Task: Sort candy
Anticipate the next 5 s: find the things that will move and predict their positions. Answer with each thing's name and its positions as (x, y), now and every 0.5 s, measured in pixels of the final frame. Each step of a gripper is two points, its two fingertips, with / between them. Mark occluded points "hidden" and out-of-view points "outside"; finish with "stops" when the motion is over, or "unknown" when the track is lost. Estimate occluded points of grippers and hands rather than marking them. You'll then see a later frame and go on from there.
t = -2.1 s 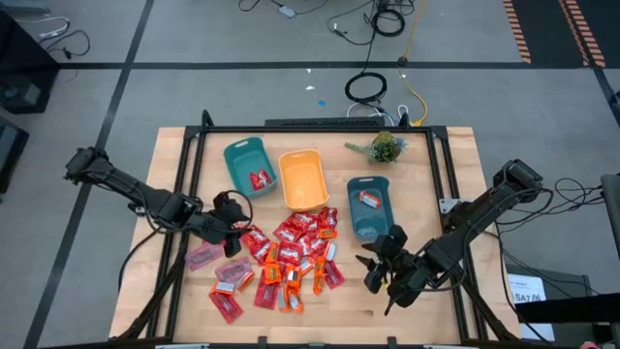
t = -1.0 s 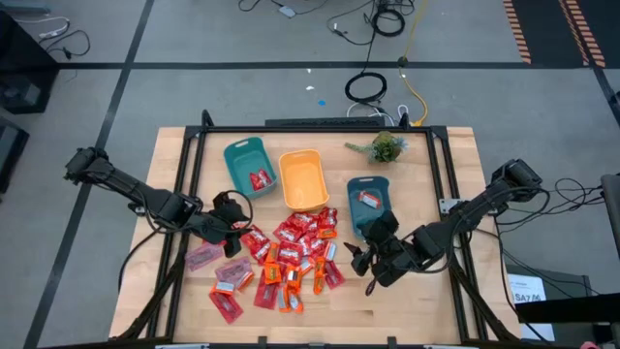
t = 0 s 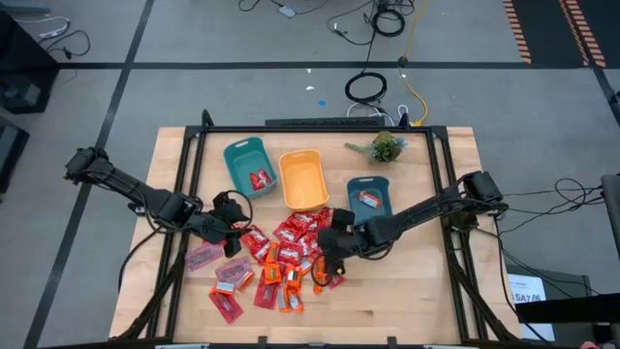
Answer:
robot's right gripper: (323, 252)/(327, 233) (331, 258)/(328, 238) (331, 261)/(324, 246) (330, 255)/(328, 250) (326, 248)/(326, 246) (340, 221)/(341, 220) (361, 210)/(362, 209) (370, 205)/(370, 204) (369, 206)/(373, 201) (365, 208)/(372, 201) (366, 214)/(372, 207)

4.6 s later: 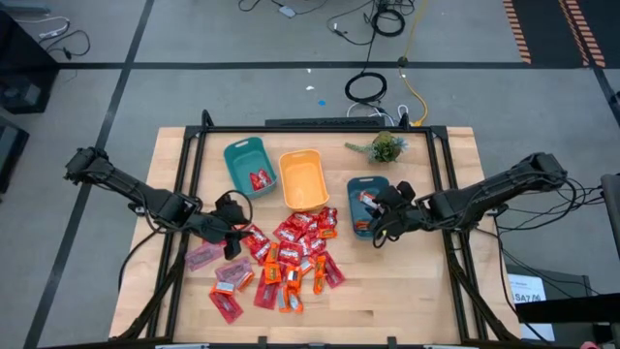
robot's left gripper: (252, 223)/(254, 233) (252, 220)/(256, 230) (254, 218)/(257, 228) (254, 213)/(259, 228) (253, 215)/(259, 233) (230, 218)/(239, 233) (226, 220)/(232, 238) (232, 225)/(234, 243) (229, 230)/(229, 246) (229, 237)/(229, 243) (240, 244)/(240, 245)

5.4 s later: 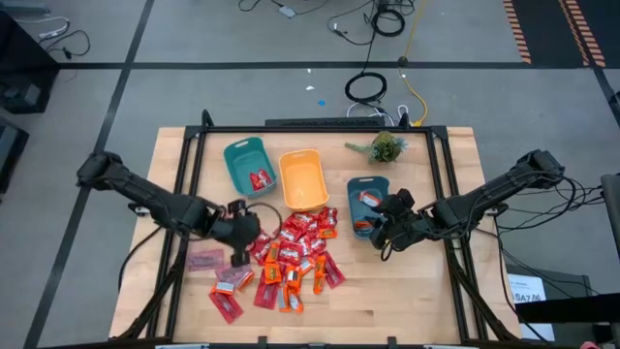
red licorice packet: hidden hidden (300, 175) (305, 180) (305, 188) stops
robot's left gripper: (259, 233)/(259, 234) (291, 192)/(291, 193) (310, 173)/(310, 174) (310, 172)/(312, 175) (306, 175)/(309, 183) (276, 174)/(280, 185) (236, 197)/(243, 205) (231, 207)/(238, 216) (237, 225)/(243, 235) (240, 235)/(245, 246) (244, 232)/(247, 243)
robot's right gripper: (364, 217)/(370, 209) (363, 218)/(368, 211) (362, 222)/(367, 215) (356, 232)/(359, 222) (356, 234)/(357, 223) (354, 235)/(355, 224) (352, 235)/(354, 224) (351, 235)/(353, 224) (351, 235)/(353, 224) (353, 249)/(353, 238) (353, 249)/(353, 238)

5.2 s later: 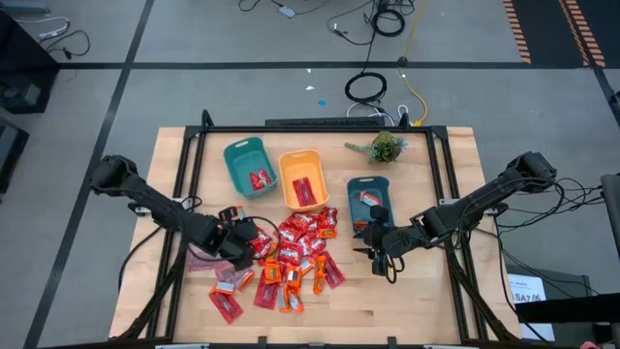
red Skittles packet: (256, 238) (257, 238) hidden hidden hidden hidden hidden hidden hidden (255, 206) (252, 186)
robot's left gripper: (249, 230)/(252, 241) (254, 227)/(258, 238) (260, 226)/(263, 237) (260, 221)/(264, 232) (256, 223)/(260, 233) (259, 232)/(263, 243) (260, 236)/(261, 238) (260, 236)/(261, 237) (259, 229)/(259, 230) (257, 197)/(257, 198) (256, 171)/(256, 172)

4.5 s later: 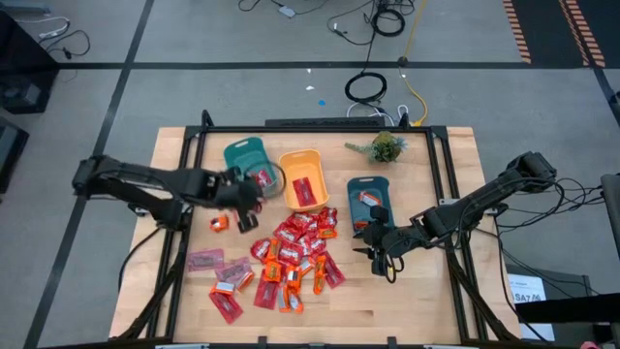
red Skittles packet: (255, 206) (252, 186) (250, 166) (252, 166) (255, 171) stops
robot's left gripper: (257, 197)/(257, 198) (256, 171)/(256, 172) (249, 163)/(249, 164) (245, 157)/(248, 161) (238, 161)/(244, 165) (240, 177)/(245, 183) (246, 204)/(249, 211) (257, 225)/(258, 233) (258, 229)/(259, 237) stops
robot's right gripper: (353, 249)/(353, 238) (353, 249)/(353, 238) (353, 249)/(354, 238) (353, 249)/(353, 238) (353, 249)/(354, 238) (353, 249)/(354, 238) (351, 249)/(351, 238) (349, 249)/(350, 238) (338, 245)/(340, 234) (323, 242)/(325, 231) (316, 243)/(317, 232)

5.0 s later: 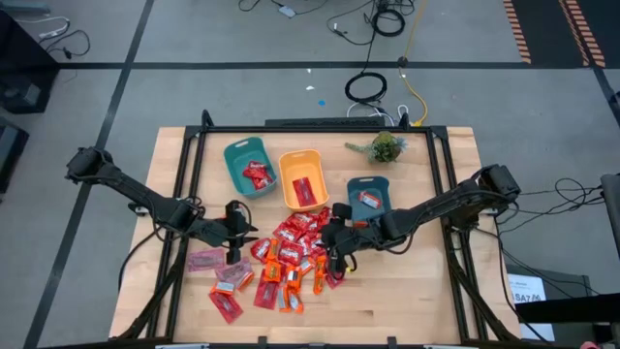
robot's right gripper: (316, 243)/(317, 232) (314, 235)/(316, 225) (316, 235)/(318, 225) (316, 233)/(321, 218) (317, 237)/(320, 222) (318, 243)/(319, 228) (325, 239)/(326, 226) (324, 233)/(324, 229) (326, 216)/(328, 212) (366, 195)/(369, 192) (376, 198)/(379, 195)

